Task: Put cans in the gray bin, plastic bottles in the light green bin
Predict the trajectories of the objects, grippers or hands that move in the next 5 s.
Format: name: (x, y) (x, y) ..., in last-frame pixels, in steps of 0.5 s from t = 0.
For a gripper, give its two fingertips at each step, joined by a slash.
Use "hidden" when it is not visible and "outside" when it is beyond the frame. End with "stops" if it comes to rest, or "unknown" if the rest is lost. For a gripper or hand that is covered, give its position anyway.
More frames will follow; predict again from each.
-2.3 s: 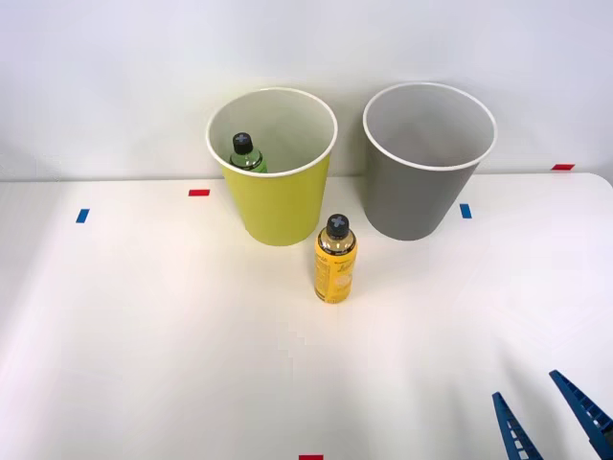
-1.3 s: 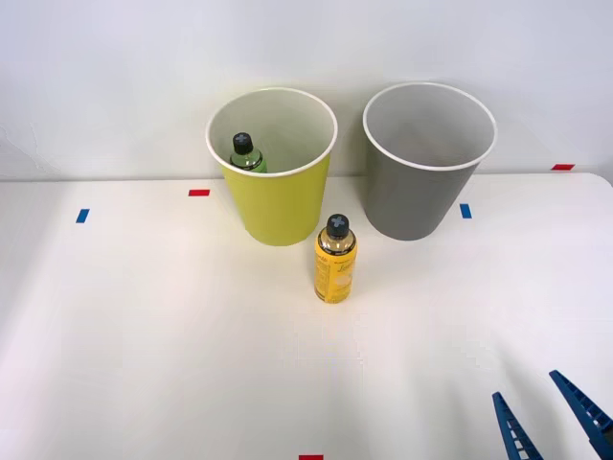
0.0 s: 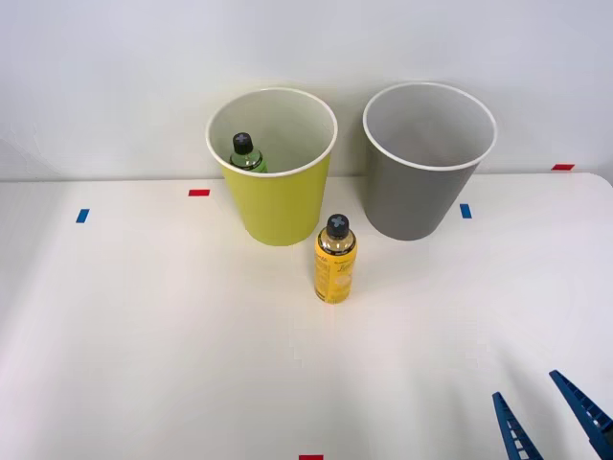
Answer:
robot's right gripper: (501, 398)/(552, 378) (501, 398)/(552, 378) (501, 398)/(552, 378) (501, 398)/(552, 378) (487, 406)/(536, 381) (449, 394)/(508, 363) (401, 365)/(457, 334) (367, 330)/(423, 299) (343, 302)/(397, 274) (329, 296)/(384, 268) (320, 276)/(376, 252)

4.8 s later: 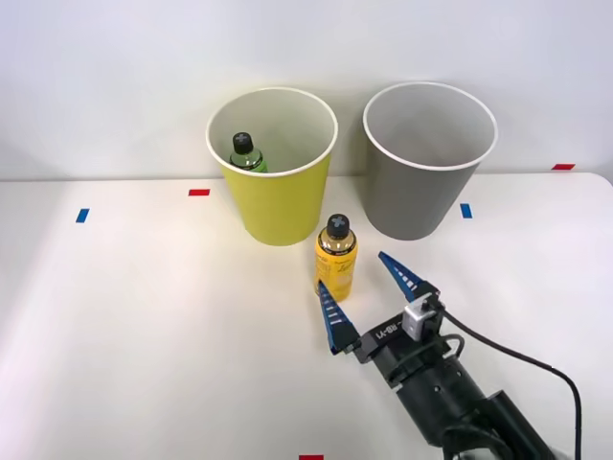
yellow-labeled plastic bottle: (335, 262) (335, 262) (335, 262) (337, 261) (341, 259) (345, 257) (357, 254) (361, 222) (340, 159) (316, 129) (292, 99)
robot's right gripper: (323, 282)/(379, 257) (315, 268)/(371, 246) (308, 263)/(364, 241) (309, 259)/(364, 237) (326, 253)/(356, 240) (339, 244)/(345, 242) (348, 248)/(353, 245) (348, 217)/(353, 213) (324, 120)/(330, 117) (304, 71)/(311, 69) (276, 61)/(282, 59)

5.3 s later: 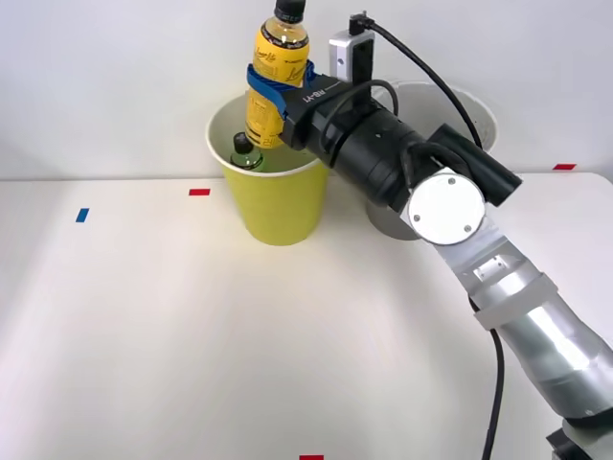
yellow-labeled plastic bottle: (276, 79) (283, 105) (290, 132) (295, 150) (281, 155) (274, 156) stops
robot's right gripper: (261, 62)/(266, 60) (266, 53)/(272, 50) (239, 64)/(285, 43) (239, 61)/(299, 34) (252, 61)/(317, 32) (328, 101)/(397, 84) (418, 159)/(491, 150) (477, 204)/(559, 193) (499, 224)/(588, 214) (511, 251)/(602, 234) (507, 287)/(591, 271)

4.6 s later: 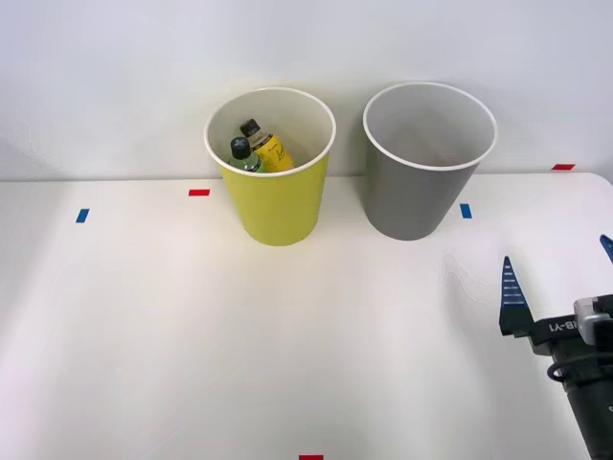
robot's right gripper: (512, 259)/(601, 241) (505, 294)/(588, 278) (498, 329)/(578, 317) (484, 360)/(562, 346) (476, 367)/(550, 357) (467, 401)/(542, 375) (482, 420)/(559, 390) (487, 432)/(565, 403) stops

